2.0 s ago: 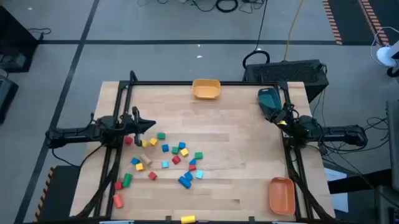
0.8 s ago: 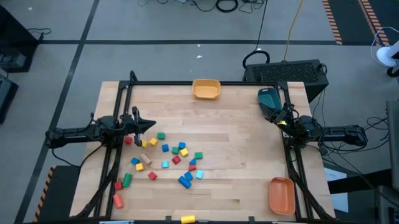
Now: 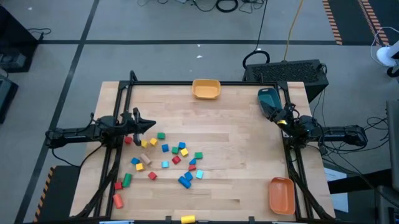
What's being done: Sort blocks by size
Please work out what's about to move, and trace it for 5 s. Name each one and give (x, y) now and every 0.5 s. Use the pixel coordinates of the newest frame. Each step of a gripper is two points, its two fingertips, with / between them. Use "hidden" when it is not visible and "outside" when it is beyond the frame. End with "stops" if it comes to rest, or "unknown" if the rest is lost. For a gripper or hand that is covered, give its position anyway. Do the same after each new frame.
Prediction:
robot's left gripper: (157, 123)/(157, 123) (157, 124)/(157, 125) (155, 123)/(156, 128) (156, 124)/(158, 130) (148, 128)/(151, 135) (149, 133)/(153, 138) (150, 137)/(155, 142) (151, 140)/(156, 145) (155, 139)/(158, 142) (156, 137)/(161, 143) (155, 136)/(160, 145)
robot's right gripper: (260, 102)/(260, 102) (262, 100)/(262, 100) (261, 101)/(261, 101) (248, 113)/(248, 113) (243, 118)/(244, 115) (238, 122)/(241, 116) stops

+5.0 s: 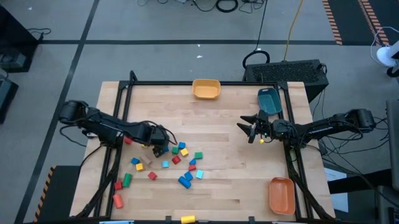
yellow cube: hidden hidden hidden (185, 98) (199, 86) stops
red cylinder: (118, 201) (118, 201) (118, 201) (118, 201) (118, 201) (120, 200) (127, 196) (133, 193) (139, 190) (146, 187) (150, 185)
robot's left gripper: (155, 136)/(160, 145) (157, 140)/(159, 144) (167, 130)/(169, 134) (182, 99)/(185, 103) (197, 86)/(200, 89) (198, 85)/(201, 89) (192, 87)/(195, 92) (174, 106)/(177, 112) (150, 127)/(155, 132) (142, 136)/(147, 141) (138, 138)/(147, 145)
robot's right gripper: (237, 123)/(240, 117) (237, 123)/(240, 117) (236, 124)/(239, 119) (227, 127)/(231, 121) stops

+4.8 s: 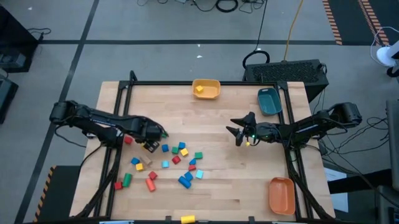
yellow cube: (144, 144) (144, 144) hidden hidden hidden hidden (205, 86) (206, 87) (207, 89) stops
robot's left gripper: (141, 137)/(148, 143) (136, 139)/(145, 145) (140, 143)/(144, 146) (150, 137)/(154, 140) (169, 115)/(172, 119) (187, 99)/(190, 103) (200, 87)/(202, 91) (203, 85)/(205, 89) (203, 85)/(205, 90) (199, 83)/(203, 92) (185, 88)/(187, 98)

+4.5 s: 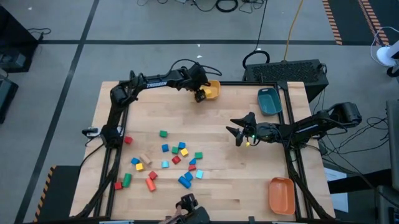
robot's left gripper: (199, 83)/(203, 92) (185, 88)/(187, 98) (165, 108)/(165, 118) (144, 123)/(145, 133) (131, 132)/(131, 143) (132, 133)/(132, 144) (129, 133)/(129, 144) (127, 134)/(126, 144) (126, 136)/(126, 145) (126, 139)/(126, 144) (138, 137)/(138, 142)

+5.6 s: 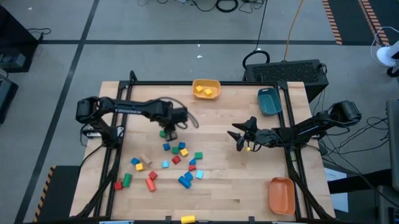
red cube: hidden (193, 98) (200, 86) (201, 89) (201, 91) stops
blue cube: (182, 146) (182, 146) (182, 146) (182, 146) (182, 146) (182, 146) (182, 146) (182, 146) (182, 146) (184, 143) (190, 129)
robot's left gripper: (169, 122)/(171, 127) (192, 97)/(194, 101) (199, 87)/(202, 90) (201, 83)/(205, 89) (196, 96)/(199, 104) (188, 125)/(188, 133) (183, 141)/(181, 150) (182, 139)/(181, 148) (183, 143)/(182, 150) (185, 142)/(185, 147) (193, 126)/(193, 131)

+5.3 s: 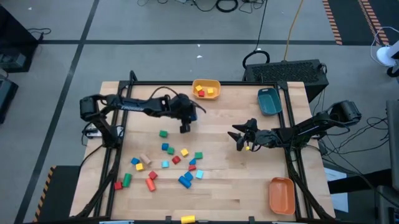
blue cube: (193, 116) (193, 108) hidden hidden hidden (208, 88) stops
robot's left gripper: (195, 115)/(195, 120) (194, 106)/(194, 111) (196, 98)/(197, 103) (202, 86)/(204, 91) (202, 82)/(205, 87) (200, 84)/(202, 90) (191, 96)/(192, 102) (176, 122)/(177, 129) (173, 138)/(173, 145) (173, 150)/(173, 157) (172, 148)/(172, 155)

